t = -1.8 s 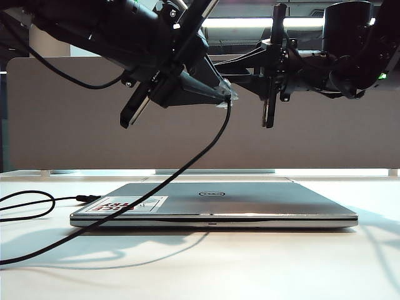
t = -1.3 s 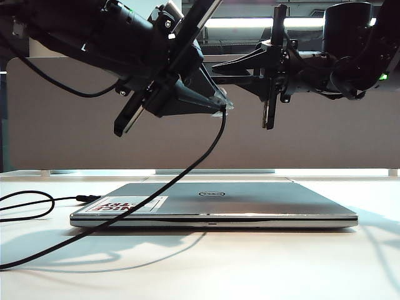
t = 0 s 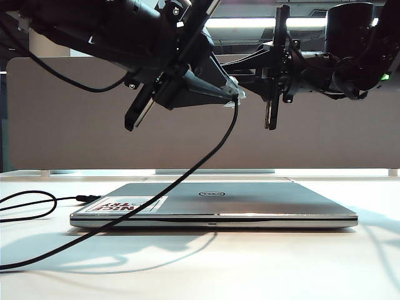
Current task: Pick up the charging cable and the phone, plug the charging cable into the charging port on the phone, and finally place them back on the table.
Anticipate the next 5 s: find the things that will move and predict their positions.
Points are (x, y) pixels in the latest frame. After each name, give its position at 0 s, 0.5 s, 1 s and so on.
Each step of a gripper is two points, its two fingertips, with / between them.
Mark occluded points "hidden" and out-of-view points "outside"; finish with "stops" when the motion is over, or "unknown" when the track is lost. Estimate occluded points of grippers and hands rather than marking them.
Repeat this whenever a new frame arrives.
black smartphone: (225, 72) (224, 72) (220, 69) (220, 69) (221, 68) (219, 65) (219, 65) (218, 65) (217, 65) (217, 66) (219, 67)
robot's left gripper: (239, 98)/(242, 94) (231, 101)/(235, 96) (232, 102)/(235, 98) (232, 102)/(236, 97) (232, 101)/(236, 97) (232, 100)/(236, 96) (232, 101)/(236, 97) (224, 105)/(228, 100) (226, 100)/(229, 96) stops
robot's right gripper: (217, 69)/(216, 74) (216, 69)/(216, 74) (209, 67)/(209, 72) (212, 67)/(212, 72) (213, 66)/(213, 71) (211, 62)/(211, 67) (211, 62)/(211, 67) (211, 62)/(211, 67) (211, 62)/(211, 67) (210, 65)/(209, 70) (210, 65)/(210, 70)

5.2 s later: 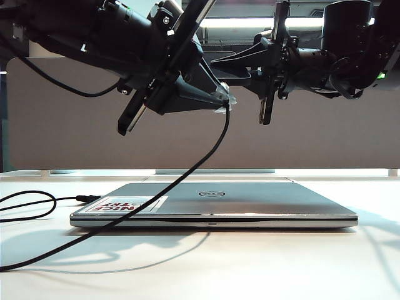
black smartphone: (219, 67) (220, 69) (220, 73) (218, 76) (216, 77) (229, 81) (248, 88) (257, 91) (283, 107) (320, 140) (321, 166)
black charging cable: (128, 216) (125, 212) (121, 207) (120, 205) (120, 205) (125, 206) (131, 204) (136, 204) (152, 217) (177, 244) (180, 253)
robot's left gripper: (226, 103)/(230, 98) (223, 105)/(227, 101) (220, 106)/(223, 102) (220, 104)/(224, 100) (213, 105)/(227, 87) (198, 90)/(221, 64) (172, 44)/(174, 42) (149, 17)/(152, 14) (148, 5)/(151, 3) stops
robot's right gripper: (211, 65)/(211, 70) (211, 68)/(211, 73) (212, 70)/(212, 75) (209, 73)/(209, 78) (207, 74)/(207, 79) (226, 79)/(226, 84) (246, 81)/(246, 85) (252, 81)/(252, 85) (280, 107)/(282, 111) (315, 136)/(317, 140) (311, 170)/(314, 175)

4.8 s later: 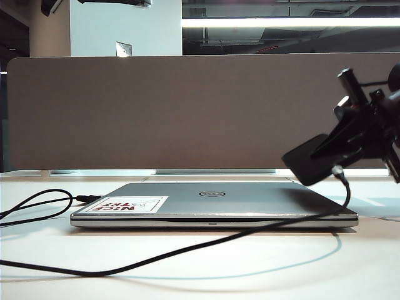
black smartphone: (321, 157) (319, 179) (323, 186) (328, 190) (333, 194) (336, 197) stops
robot's left gripper: (147, 5)/(150, 2) (147, 5)/(150, 2) (147, 5)/(150, 2) (146, 6)/(149, 4) outside outside outside outside (62, 29)/(64, 26) (62, 24)/(64, 22) outside
robot's right gripper: (313, 158)/(315, 162) (313, 180)/(317, 186) (310, 169)/(331, 191) (339, 148)/(349, 154) (352, 78)/(353, 78) outside (377, 1)/(378, 1) (382, 31)/(384, 31) (397, 63)/(398, 64) stops

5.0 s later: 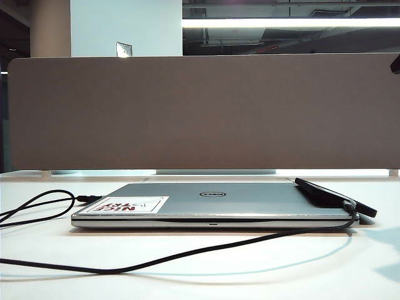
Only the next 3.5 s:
robot's right gripper: (398, 65)/(399, 66) (398, 66)/(399, 66) (398, 66)/(399, 66) (398, 66)/(399, 66) outside outside outside outside

